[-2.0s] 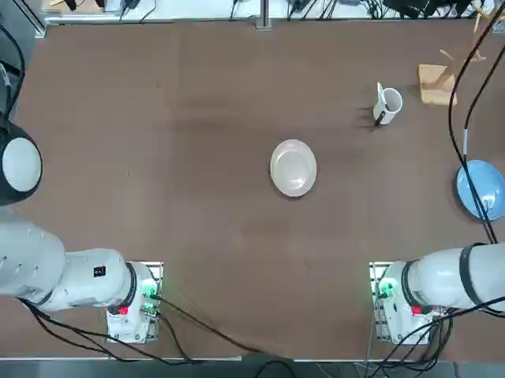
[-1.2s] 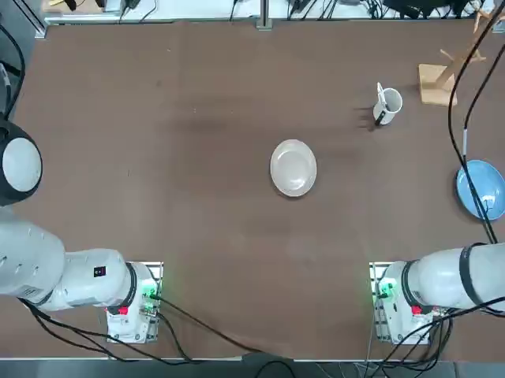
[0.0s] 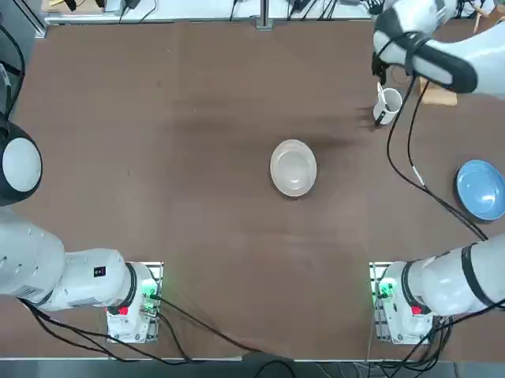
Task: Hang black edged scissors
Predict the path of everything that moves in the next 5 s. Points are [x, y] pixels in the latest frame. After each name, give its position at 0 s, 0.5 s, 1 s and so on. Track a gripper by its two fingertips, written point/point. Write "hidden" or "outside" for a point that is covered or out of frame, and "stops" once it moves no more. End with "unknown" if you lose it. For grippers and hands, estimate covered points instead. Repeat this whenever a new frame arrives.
white-handled scissors with black blades: [383, 98] [383, 98] [383, 98] [383, 98] [383, 98] [383, 98] [383, 98] [383, 98] [384, 95] [386, 86] [388, 73]
right gripper: [382, 82]/[407, 74] [375, 94]/[396, 87] [372, 97]/[393, 90] [370, 101]/[390, 93] [372, 102]/[388, 95] [376, 100]/[384, 96] [378, 99]/[383, 96] [379, 98]/[383, 96] [380, 93]/[384, 91] [381, 84]/[387, 82] [383, 73]/[391, 72]

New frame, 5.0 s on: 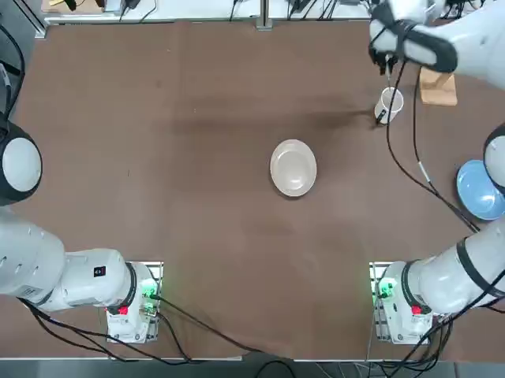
white-handled scissors with black blades: [388, 73] [402, 57] [416, 49] [428, 38] [441, 27] [452, 22] [457, 24] [460, 28] [461, 29] [464, 36] [468, 38]
right gripper: [383, 73]/[391, 72] [399, 52]/[407, 52] [417, 39]/[425, 40] [431, 27]/[440, 29] [446, 15]/[454, 18] [458, 10]/[465, 14] [463, 13]/[471, 17] [466, 16]/[473, 20] [467, 17]/[474, 21] [470, 25]/[477, 29] [472, 25]/[482, 31]

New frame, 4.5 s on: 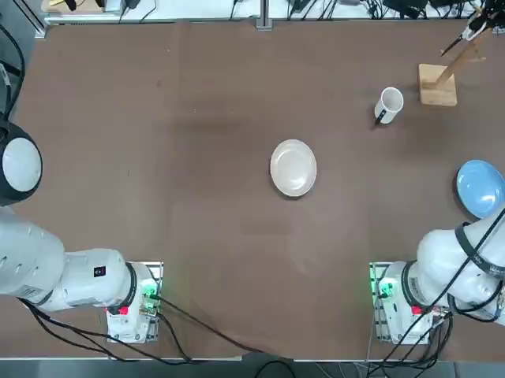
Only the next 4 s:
white-handled scissors with black blades: [464, 36] [468, 38] [471, 40] stops
right gripper: [470, 25]/[477, 29] [472, 25]/[482, 31] [474, 26]/[487, 34] [473, 23]/[491, 34] [469, 17]/[492, 31] outside outside outside outside

